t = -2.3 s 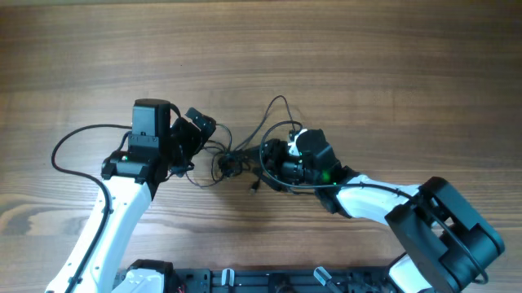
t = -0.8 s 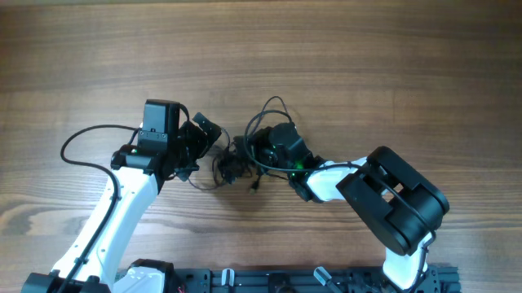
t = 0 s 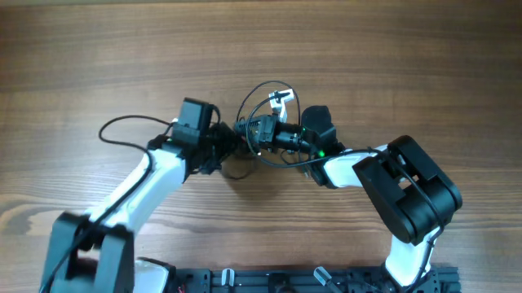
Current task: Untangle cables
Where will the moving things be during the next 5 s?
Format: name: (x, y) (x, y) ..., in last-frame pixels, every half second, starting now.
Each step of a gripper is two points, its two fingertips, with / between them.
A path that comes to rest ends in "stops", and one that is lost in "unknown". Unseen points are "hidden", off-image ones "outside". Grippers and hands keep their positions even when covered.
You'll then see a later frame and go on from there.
black cable: (234, 151) (212, 149) (190, 146) (184, 146) (190, 148) (197, 148) (205, 147) (211, 149) stops
thick black USB cable: (254, 138) (250, 129) (246, 119) (246, 116) (248, 116) (250, 114) (253, 113) stops
thin black cable: (242, 152) (226, 144) (209, 136) (205, 136) (210, 141) (216, 139) (224, 135) (230, 134) stops
robot's left gripper: (222, 155)/(239, 139) (238, 150)/(238, 150) (170, 155)/(170, 155) (189, 150)/(200, 136) (185, 123)/(193, 112) (201, 133)/(210, 126) (218, 133)/(218, 133) (219, 138)/(228, 101) (214, 149)/(225, 146) (219, 154)/(219, 154) (205, 127)/(212, 124)
robot's right gripper: (234, 126)/(234, 127) (237, 125)/(237, 125) (377, 81)/(377, 81) (327, 94)/(326, 104) (306, 104)/(307, 114) (288, 115)/(293, 127) (290, 117)/(294, 126) (287, 122)/(291, 129) (287, 122)/(291, 129) (287, 124)/(291, 132) (248, 132)/(261, 137)

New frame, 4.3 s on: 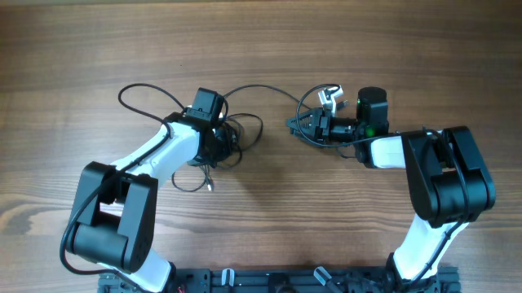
black cable: (212, 153) (211, 153) (210, 152) (209, 152) (211, 151) (209, 155) (217, 145) (225, 134) (203, 135) (174, 138) (209, 124)
thick black USB cable: (254, 112) (254, 112) (254, 112) (254, 112) (254, 112) (256, 119) (251, 114) (246, 108) (228, 107) (208, 106) (219, 102)
thin black cable: (233, 138) (232, 138) (231, 138) (230, 138) (232, 138) (229, 143) (234, 134) (238, 125) (213, 125) (181, 127) (214, 120)
robot's left gripper: (217, 155)/(217, 155) (216, 134)/(221, 132) (177, 125)/(186, 117) (179, 125)/(187, 118) (211, 141)/(219, 133) (201, 122)/(212, 113) (199, 105)/(207, 101) (216, 113)/(222, 112) (220, 112)/(221, 112) (146, 116)/(146, 116) (189, 98)/(189, 98)
robot's right gripper: (287, 123)/(291, 130) (268, 131)/(275, 137) (240, 112)/(258, 108) (227, 132)/(228, 131) (231, 133)/(231, 132) (225, 135)/(226, 135) (245, 110)/(245, 110) (241, 108)/(241, 108) (236, 109)/(236, 109) (268, 79)/(268, 79) (255, 98)/(262, 104)

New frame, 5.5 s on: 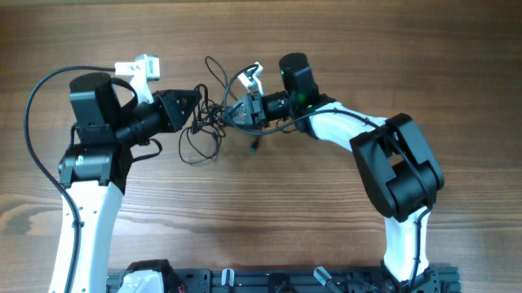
black cable: (203, 126) (210, 125) (227, 122) (232, 125) (230, 130) (231, 132) (232, 129) (292, 117) (277, 140) (264, 155) (254, 160)
thick black USB cable: (226, 106) (226, 104) (238, 105) (241, 109) (239, 112) (239, 113) (245, 112) (307, 101) (290, 126) (275, 143) (265, 146)
thin black cable: (212, 120) (218, 120) (232, 121) (238, 127) (237, 132) (238, 133) (239, 132) (300, 114) (283, 139) (268, 157) (258, 164)
robot's left gripper: (198, 94)/(198, 94) (202, 99)/(202, 99) (173, 127)/(194, 112) (208, 121)/(224, 104) (228, 121)/(234, 105) (230, 134)/(236, 124) (207, 123)/(207, 123) (154, 110)/(155, 109) (166, 112)/(167, 110) (199, 104)/(199, 103) (215, 112)/(228, 114)
robot's right gripper: (220, 120)/(223, 122) (218, 99)/(219, 99) (252, 81)/(252, 81) (234, 96)/(234, 96) (229, 100)/(229, 100) (229, 103)/(229, 103) (257, 103)/(257, 103) (325, 102)/(326, 102) (296, 102)/(297, 102) (247, 116)/(248, 115) (232, 125)/(232, 125)

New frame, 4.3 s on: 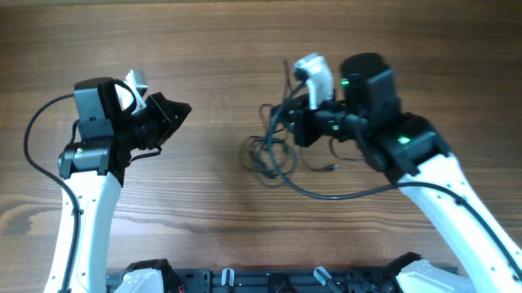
black cable: (268, 153) (258, 158) (249, 162) (239, 165) (234, 157) (230, 146) (225, 136) (222, 129) (219, 125) (223, 120) (208, 137)
thick black USB cable: (280, 142) (269, 145) (258, 149) (249, 151) (247, 146) (243, 138) (240, 129) (237, 123) (237, 121) (284, 113) (247, 144)
thin black cable: (272, 155) (262, 161) (251, 167) (243, 171) (241, 164) (237, 156) (233, 147) (230, 141) (229, 137) (269, 122) (229, 146)
robot's left gripper: (188, 108)/(188, 108) (201, 104)/(205, 100) (192, 111)/(221, 124) (211, 115)/(230, 130) (225, 121)/(239, 136) (219, 129)/(219, 129) (215, 118)/(215, 118) (212, 115)/(212, 115) (211, 114)/(211, 114) (170, 128)/(170, 128) (149, 112)/(149, 112)
robot's right gripper: (275, 111)/(276, 110) (236, 118)/(236, 117) (238, 123)/(238, 123) (245, 121)/(245, 121) (238, 129)/(238, 129) (279, 133)/(285, 132) (264, 129)/(288, 125) (236, 158)/(249, 143) (223, 156)/(223, 156) (336, 88)/(337, 88) (373, 104)/(395, 119)

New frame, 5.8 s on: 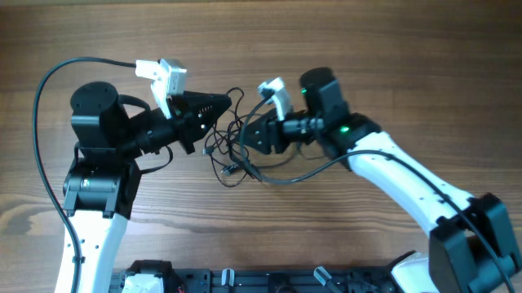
black cable: (228, 137) (229, 120) (245, 113) (224, 127) (213, 126) (207, 106) (181, 147) (176, 120) (175, 123) (175, 125) (202, 94)
thick black USB cable: (248, 152) (250, 133) (280, 112) (259, 142) (241, 151) (237, 137) (211, 173) (214, 146) (210, 151) (208, 155) (257, 110)
thin black cable: (233, 151) (237, 129) (272, 116) (256, 130) (243, 151) (231, 132) (217, 166) (206, 138) (205, 143) (203, 146) (250, 110)
robot's left gripper: (228, 100)/(228, 100) (236, 112)/(236, 112) (209, 112)/(209, 112) (176, 110)/(176, 110) (189, 77)/(189, 77) (184, 66)/(184, 66) (150, 81)/(150, 82) (148, 71)/(148, 71) (144, 68)/(144, 68) (145, 69)/(145, 69) (130, 72)/(130, 72)
robot's right gripper: (236, 138)/(246, 129) (224, 114)/(233, 108) (301, 98)/(302, 98) (341, 90)/(363, 110) (248, 126)/(263, 120) (231, 118)/(262, 125) (337, 100)/(358, 115) (264, 137)/(270, 122) (233, 169)/(240, 140) (219, 162)/(226, 133) (306, 99)/(307, 99)

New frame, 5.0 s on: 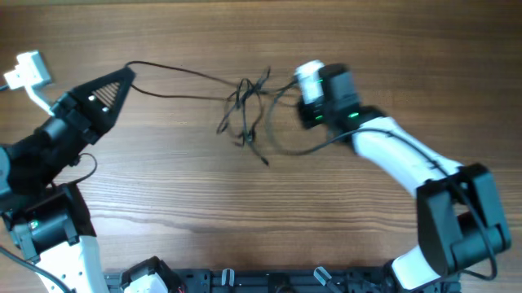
black cable: (202, 94) (148, 96) (77, 129) (80, 101) (42, 91) (34, 62) (44, 60) (72, 63) stops
thick black USB cable: (257, 110) (318, 104) (357, 127) (348, 128) (349, 133) (350, 130) stops
thin black cable: (250, 110) (303, 106) (343, 133) (341, 128) (337, 127) (341, 126) stops
robot's left gripper: (130, 72)/(130, 72) (49, 82)/(49, 82) outside (32, 77)/(32, 77) outside outside (46, 91)/(62, 58) (3, 83)/(28, 41) (65, 130)/(116, 117) (109, 163)/(158, 161) (138, 173)/(184, 179)
robot's right gripper: (306, 99)/(307, 99) (396, 110)/(397, 110) (419, 123)/(420, 124) (382, 102)/(404, 129) (342, 84)/(375, 95) (298, 92)/(335, 94) (285, 104)/(321, 105) (292, 113)/(329, 116) (347, 84)/(385, 100) stops

